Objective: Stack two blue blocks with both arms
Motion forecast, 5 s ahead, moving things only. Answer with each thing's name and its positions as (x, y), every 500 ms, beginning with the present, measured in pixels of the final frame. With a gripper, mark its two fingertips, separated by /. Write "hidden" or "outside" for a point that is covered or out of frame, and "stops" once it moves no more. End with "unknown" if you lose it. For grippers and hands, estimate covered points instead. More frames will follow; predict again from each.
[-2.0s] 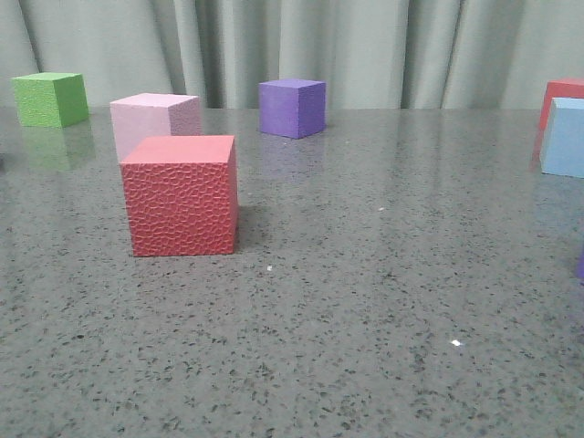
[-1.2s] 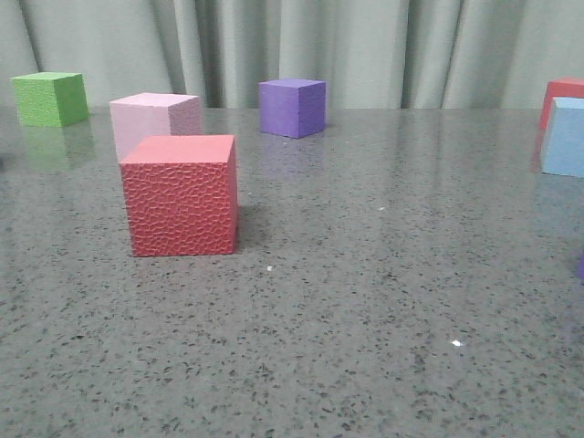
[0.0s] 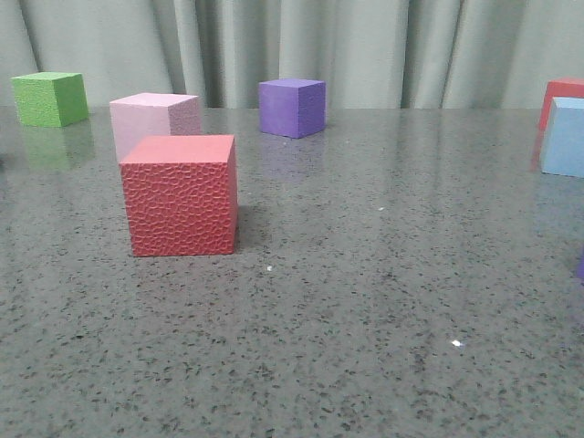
light blue block: (578, 138) (578, 138) (578, 138) (578, 138) (578, 138) (578, 138) (578, 138) (578, 138) (579, 138) (574, 129) (533, 88)
robot's right gripper: outside outside outside outside outside outside outside (572, 63)/outside (547, 121)/outside (555, 127)/outside (526, 83)/outside

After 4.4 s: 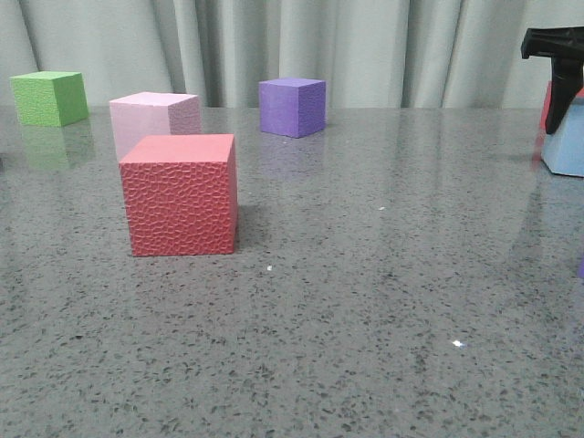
light blue block: (582, 138) (541, 96) (462, 69) (375, 103) (364, 121) (364, 129) (362, 136) stops
robot's right gripper: (555, 127)/outside (545, 98)/outside (418, 60)/(472, 67) (338, 90)/(390, 100) (330, 110)/(380, 119) (330, 117)/(380, 125) (327, 117)/(383, 126) (331, 93)/(392, 101) (375, 6)/(443, 5) outside outside

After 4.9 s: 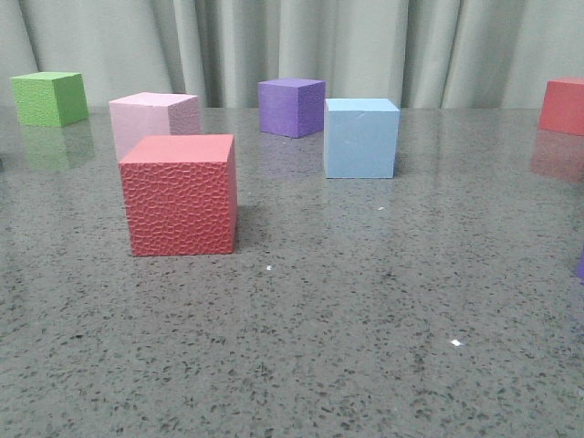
light blue block: hidden hidden hidden hidden hidden hidden hidden hidden (0, 133) (0, 104) (62, 43)

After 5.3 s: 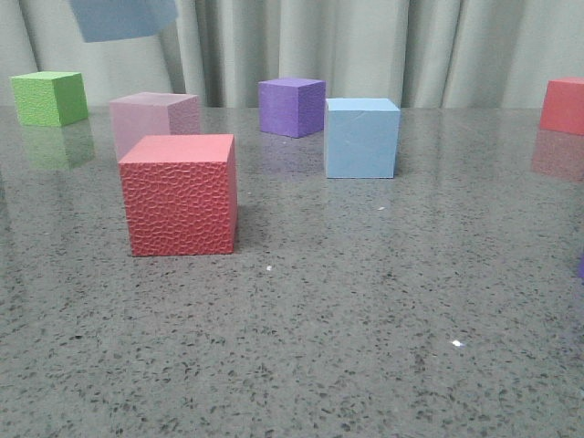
light blue block: (123, 1) (219, 20) (315, 40) (339, 49) (350, 56) (354, 60) (353, 60) (353, 60) (355, 63) (362, 70) (362, 70)
robot's left gripper: outside outside outside (311, 9)/outside (321, 15)/outside (324, 19)/outside (323, 19)/(367, 0) (321, 20)/outside (317, 21)/outside (320, 19)/outside outside

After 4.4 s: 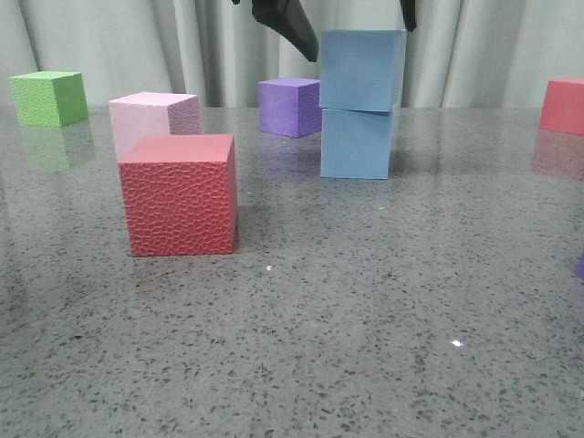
robot's left gripper: (319, 19)/outside outside outside outside outside outside outside outside outside outside outside

